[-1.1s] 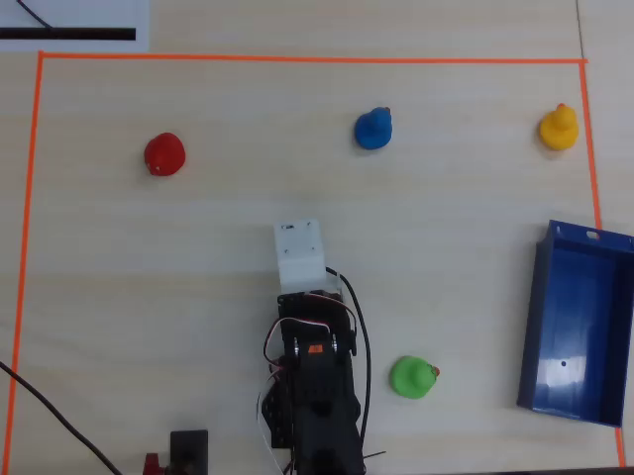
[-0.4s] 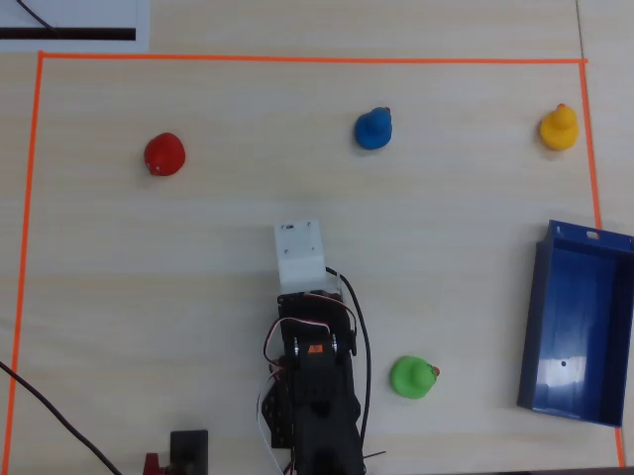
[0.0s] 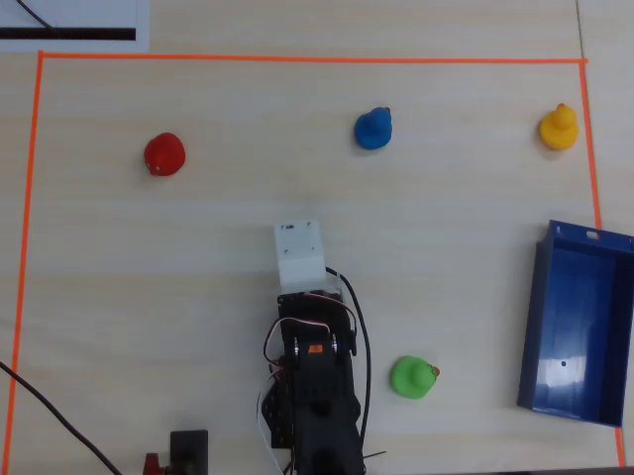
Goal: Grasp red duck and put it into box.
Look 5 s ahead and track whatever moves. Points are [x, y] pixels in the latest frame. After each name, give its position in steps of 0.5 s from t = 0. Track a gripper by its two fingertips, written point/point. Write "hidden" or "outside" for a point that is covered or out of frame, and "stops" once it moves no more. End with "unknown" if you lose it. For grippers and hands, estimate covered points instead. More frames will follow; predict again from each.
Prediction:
gripper: [309, 296]/[309, 296] [309, 296]/[309, 296] [309, 296]/[309, 296] [307, 296]/[307, 296] [283, 243]/[263, 249] [198, 201]/[161, 218] [181, 150]/[141, 163] [186, 149]/[146, 159] [180, 141]/[145, 151] [189, 134]/[181, 136] [303, 121]/[295, 119]

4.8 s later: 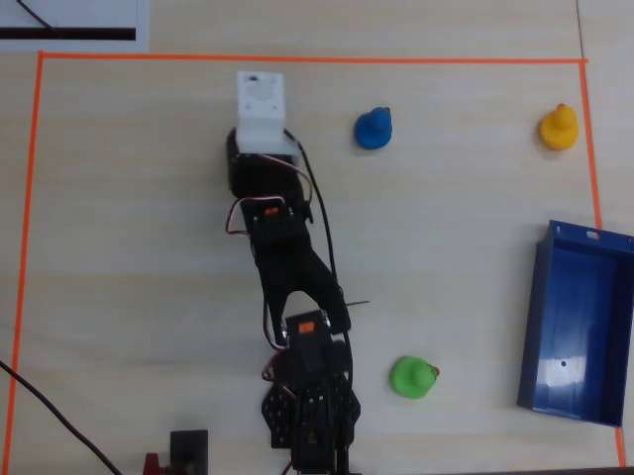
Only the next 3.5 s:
red duck: hidden hidden [624, 305] hidden [575, 318] stops
gripper: [244, 131]/[236, 130] [416, 149]/[408, 144] [622, 300]/[620, 290] [607, 324]/[605, 315] [609, 323]/[603, 297] [576, 247]/[576, 247] [327, 251]/[327, 251] [314, 292]/[314, 292]

